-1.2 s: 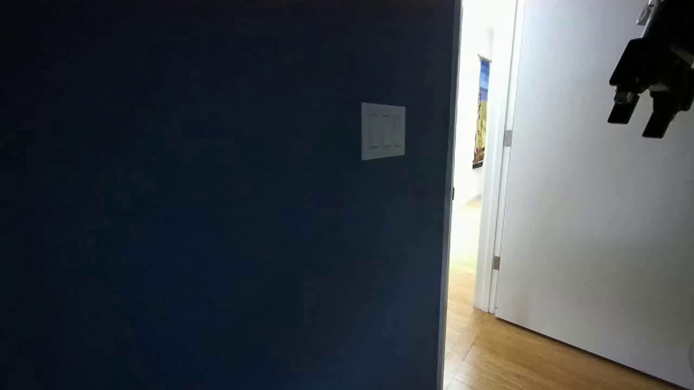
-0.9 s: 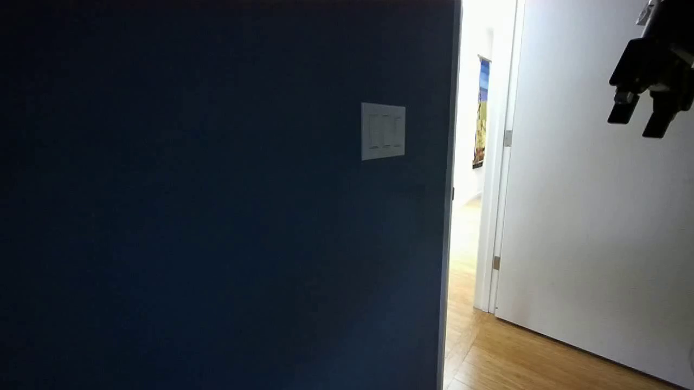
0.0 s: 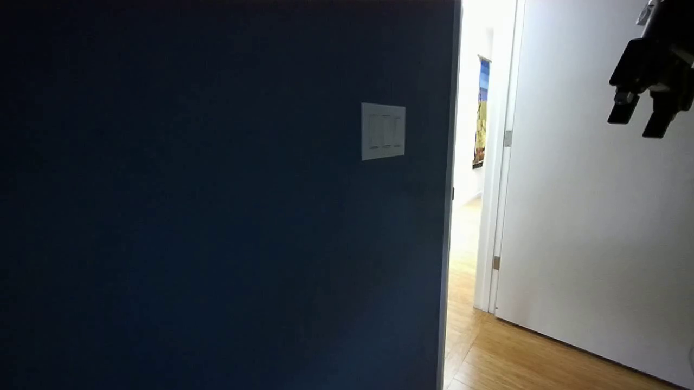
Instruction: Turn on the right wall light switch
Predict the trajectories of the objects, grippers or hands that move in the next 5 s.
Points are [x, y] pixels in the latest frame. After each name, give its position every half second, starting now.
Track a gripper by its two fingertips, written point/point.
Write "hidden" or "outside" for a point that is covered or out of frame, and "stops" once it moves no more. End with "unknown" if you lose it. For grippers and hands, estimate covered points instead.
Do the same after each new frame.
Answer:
gripper: [651, 139]/[618, 126] [592, 131]/[562, 116] [504, 122]/[480, 111] [446, 127]/[437, 124] [414, 126]/[414, 126] [402, 125]/[402, 125] [401, 126]/[401, 125] [401, 126]/[401, 125] [401, 125]/[401, 125] [403, 124]/[402, 124] [434, 127]/[432, 126]

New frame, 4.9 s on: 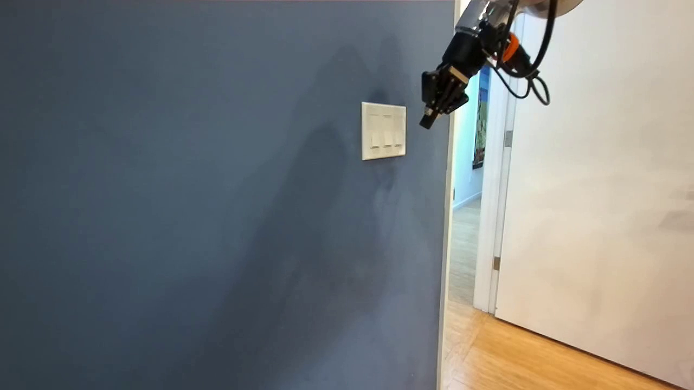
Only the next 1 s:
gripper: [424, 127]/[424, 127] [517, 108]/[498, 103] [621, 76]/[581, 69]

